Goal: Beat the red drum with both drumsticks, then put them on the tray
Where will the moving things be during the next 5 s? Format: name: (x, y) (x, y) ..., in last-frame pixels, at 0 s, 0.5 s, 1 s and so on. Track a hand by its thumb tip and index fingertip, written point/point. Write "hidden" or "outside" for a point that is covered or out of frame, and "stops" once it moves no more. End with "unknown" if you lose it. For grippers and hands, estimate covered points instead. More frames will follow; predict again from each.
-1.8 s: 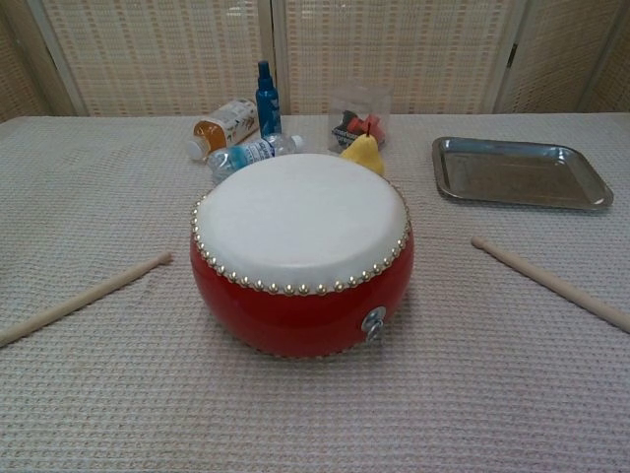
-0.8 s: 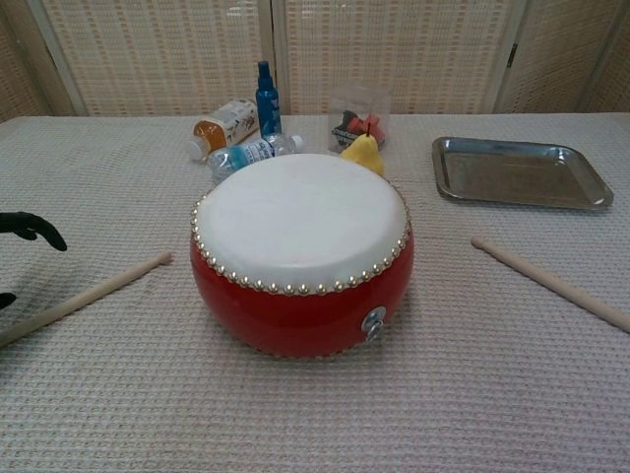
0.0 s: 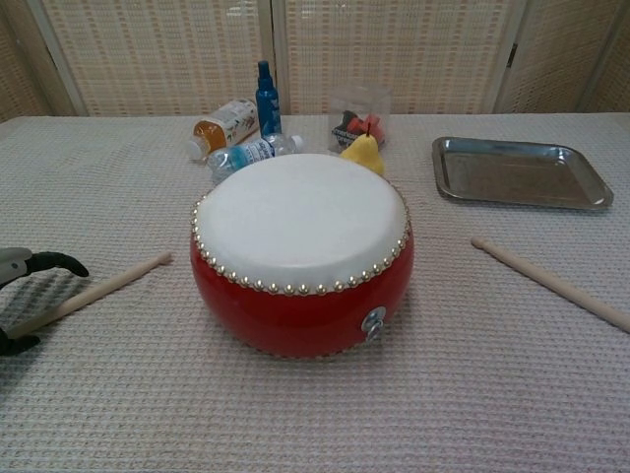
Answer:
wooden drumstick: (77, 303) (77, 305) (75, 334) (73, 371) (73, 371) (73, 371) (73, 372) (76, 365) (72, 323) (44, 267) (17, 257)
left robot hand: (37, 340)/(86, 275) (31, 348)/(76, 296) (23, 358)/(64, 318) (24, 360)/(68, 331) (54, 369)/(106, 333) (84, 392)/(126, 365) (92, 395)/(121, 375) (94, 387)/(120, 373) (83, 340)/(99, 315) (41, 254)/(47, 218) (0, 216)/(12, 187)

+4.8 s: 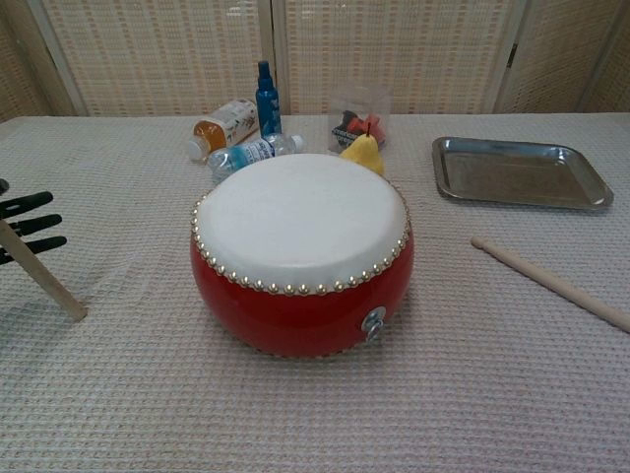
wooden drumstick: (20, 252) (12, 263) (40, 239) (68, 229) (73, 226) (71, 227) (74, 228) (74, 231) (77, 234) (83, 239) (69, 224)
left robot hand: (0, 212)/(5, 185) (0, 222)/(24, 190) (77, 205)/(84, 177) (80, 181)/(92, 187) (81, 183)/(91, 199) (92, 209)/(93, 214) (109, 235)/(100, 229) (121, 271)/(106, 249) (125, 293)/(99, 267) (122, 289)/(74, 277) (110, 278)/(53, 270)

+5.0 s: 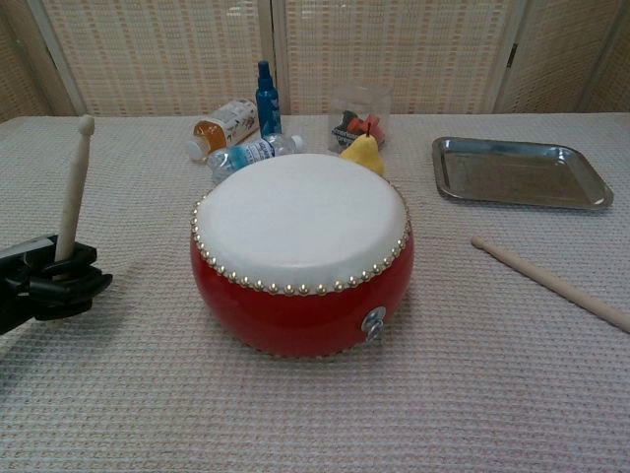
wooden drumstick: (69, 224) (0, 135) (0, 78) (0, 81) (0, 106) (0, 110) (0, 121) (0, 126) (0, 125) (0, 117) (0, 111)
wooden drumstick: (557, 285) (557, 285) (557, 285) (557, 284) (559, 278) (560, 274) (560, 274) (560, 275) (560, 265) (557, 227) (575, 188)
left robot hand: (110, 278)/(53, 270) (46, 194)/(0, 177) outside outside (9, 135)/(0, 116) (13, 141)/(0, 122) (16, 150)/(0, 133) (18, 156)/(0, 139) (14, 156)/(0, 140) (1, 151)/(0, 135) outside
right robot hand: outside outside outside (628, 292)/(587, 230) (628, 301)/(593, 237) (576, 260)/(549, 228) (525, 269)/(511, 248) (519, 275)/(507, 253) (513, 267)/(506, 249) (529, 209)/(525, 189) (591, 143)/(583, 131)

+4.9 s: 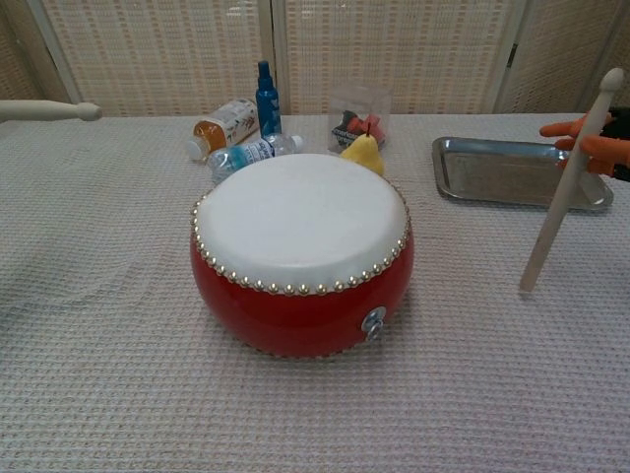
wooden drumstick: (0, 110) (0, 114) (0, 116) (0, 119) (0, 123) (0, 128) (0, 133) (0, 138) stops
wooden drumstick: (568, 187) (603, 192) (587, 205) (584, 211) (581, 209) (576, 207) (591, 218) (579, 211) (558, 209) (541, 207) (536, 195)
left robot hand: outside (4, 148)/(0, 132) (5, 150)/(0, 134) (4, 153)/(0, 137) (2, 156)/(0, 140) (3, 161)/(0, 145) (4, 165)/(0, 149) (3, 169)/(0, 154) (2, 173)/(0, 157) (1, 176)/(0, 160) (5, 171)/(0, 156)
right robot hand: (583, 144)/(576, 131) (625, 137)/(609, 129) (607, 148)/(580, 136) (603, 159)/(572, 145) (588, 184)/(564, 170) (558, 210)/(552, 198) (541, 229)/(544, 216) (520, 240)/(529, 226) (501, 248)/(517, 238) (491, 247)/(507, 241) (495, 221)/(511, 213)

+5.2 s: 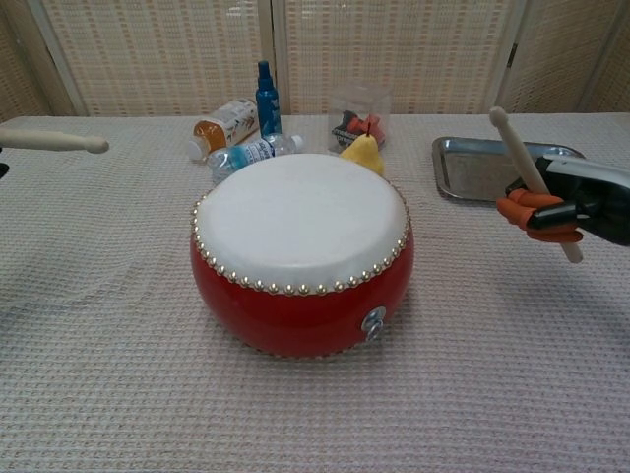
wooden drumstick: (0, 137) (31, 122) (104, 141) (161, 165) (173, 174) (151, 125) (168, 158) (163, 145) (171, 172) (163, 154) (165, 155)
wooden drumstick: (537, 186) (528, 128) (465, 94) (422, 128) (408, 89) (423, 141) (421, 118) (433, 141) (434, 115) (432, 112) (436, 117)
left robot hand: (7, 168)/(0, 152) (49, 150)/(10, 141) (110, 163)/(70, 155) (147, 181)/(110, 174) (156, 189)/(121, 181) (139, 153)/(99, 145) (155, 181)/(118, 172) (150, 169)/(112, 160) (157, 191)/(121, 182) (151, 176)/(113, 167) (152, 178)/(115, 169)
right robot hand: (499, 205)/(515, 196) (499, 158)/(516, 144) (448, 127)/(458, 113) (417, 156)/(425, 143) (404, 116)/(412, 104) (415, 167)/(423, 156) (414, 143)/(423, 132) (423, 165)/(432, 155) (423, 141)/(432, 131) (422, 137)/(433, 127) (426, 142)/(437, 133)

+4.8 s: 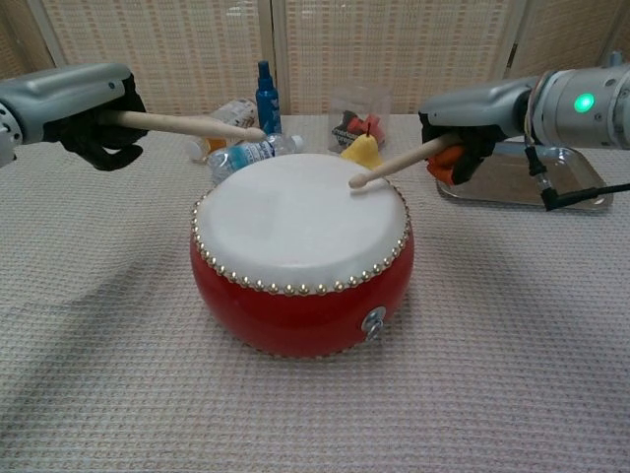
wooden drumstick: (150, 121) (176, 176) (158, 135) (164, 153) (123, 122) (100, 138) (94, 133) (94, 116) (122, 107) (193, 104) (232, 96)
wooden drumstick: (440, 144) (434, 99) (440, 134) (450, 138) (484, 110) (520, 126) (539, 159) (530, 183) stops
left robot hand: (141, 149)/(101, 140) (160, 197)/(124, 187) (148, 161)/(109, 152) (150, 176)/(113, 167) (119, 152)/(80, 143) (97, 166)/(58, 156) (94, 163)/(54, 153) (96, 148)/(55, 138) (117, 136)/(77, 127) (174, 131)/(139, 120) (200, 123)/(174, 109)
right robot hand: (429, 168)/(439, 158) (424, 125)/(435, 115) (428, 159)/(437, 149) (441, 161)/(450, 151) (475, 133)/(485, 123) (509, 147)/(515, 137) (524, 178)/(523, 156) (522, 188)/(508, 131) (481, 142)/(451, 87) (416, 71)/(383, 24) (318, 118)/(305, 78)

